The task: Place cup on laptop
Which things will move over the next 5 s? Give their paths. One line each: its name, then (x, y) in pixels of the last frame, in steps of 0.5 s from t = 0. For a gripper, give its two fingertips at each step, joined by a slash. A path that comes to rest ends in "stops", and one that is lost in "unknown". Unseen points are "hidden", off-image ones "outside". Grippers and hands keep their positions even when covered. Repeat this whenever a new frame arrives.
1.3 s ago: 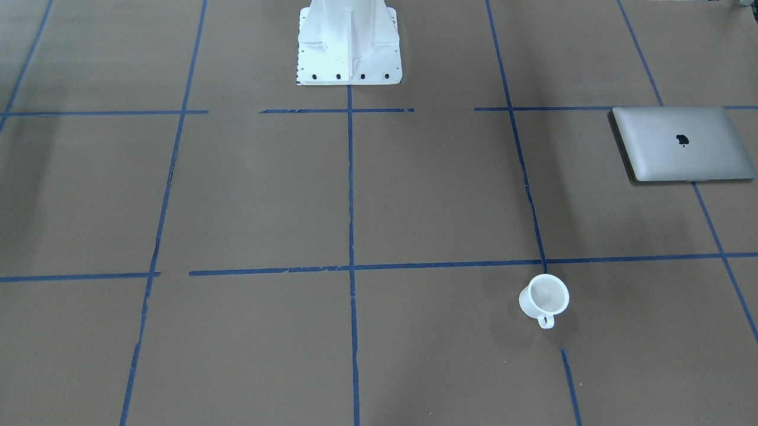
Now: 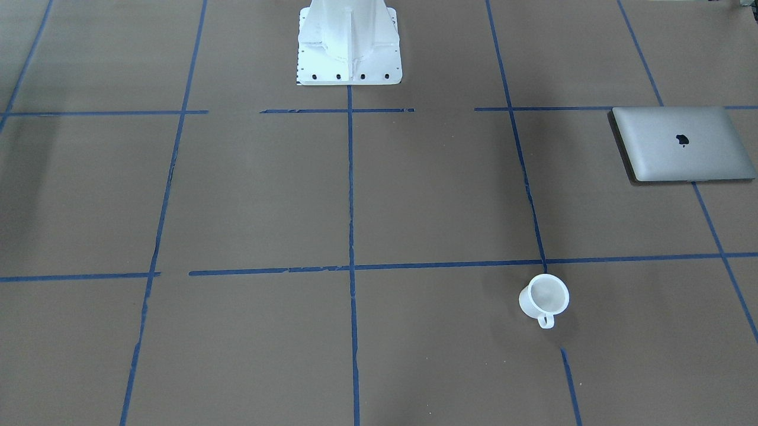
white cup: (544, 298) (544, 298) (544, 298) (544, 298) (544, 298) (542, 295) (560, 290) (615, 259) (684, 187) (703, 152) (722, 117)
robot's left gripper: outside (697, 248)/(651, 238) (620, 308)/(573, 307) (577, 326)/(532, 328) (564, 320)/(525, 323) (541, 317)/(533, 318) (558, 327)/(551, 328) (622, 298)/(614, 298) (703, 208)/(694, 208) (724, 151)/(716, 150) (727, 140)/(721, 140)

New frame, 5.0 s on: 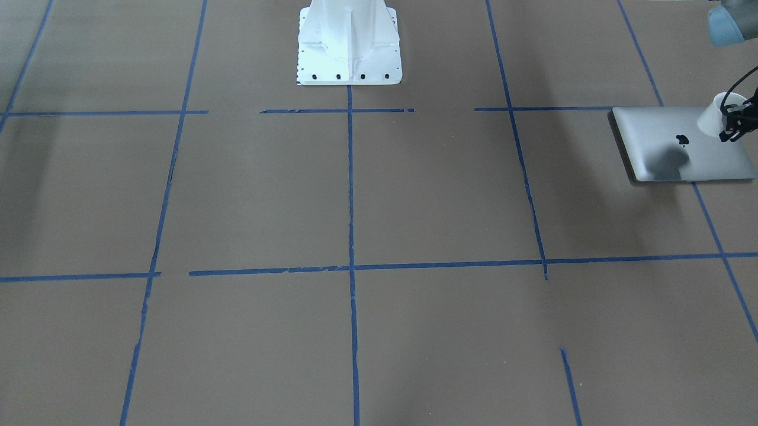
white cup: (722, 116) (712, 119) (703, 122) (700, 126) (696, 131) stops
robot's left gripper: (727, 140)/(721, 140) (720, 145)/(714, 145) (705, 144)/(699, 144) (702, 147)/(696, 147) (700, 152)/(692, 151) (709, 152)/(682, 151) (744, 149)/(707, 143) outside/(754, 124) outside/(756, 115) stops

